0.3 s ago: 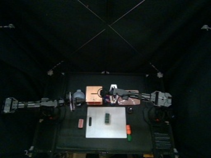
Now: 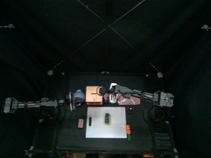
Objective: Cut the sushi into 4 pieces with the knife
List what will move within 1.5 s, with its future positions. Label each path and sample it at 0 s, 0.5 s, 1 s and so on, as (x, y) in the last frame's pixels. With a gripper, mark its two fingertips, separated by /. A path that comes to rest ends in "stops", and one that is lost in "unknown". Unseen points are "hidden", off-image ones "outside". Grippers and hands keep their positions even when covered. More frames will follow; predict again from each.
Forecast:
red knife: (107, 97) (110, 97) (108, 101) (107, 105)
left gripper: (84, 99)/(82, 104) (84, 95)/(84, 103) (89, 95)/(88, 104) (94, 97)/(95, 106)
right gripper: (108, 95)/(108, 97) (113, 95)/(113, 97) (113, 100)/(113, 102) (113, 104)/(113, 106)

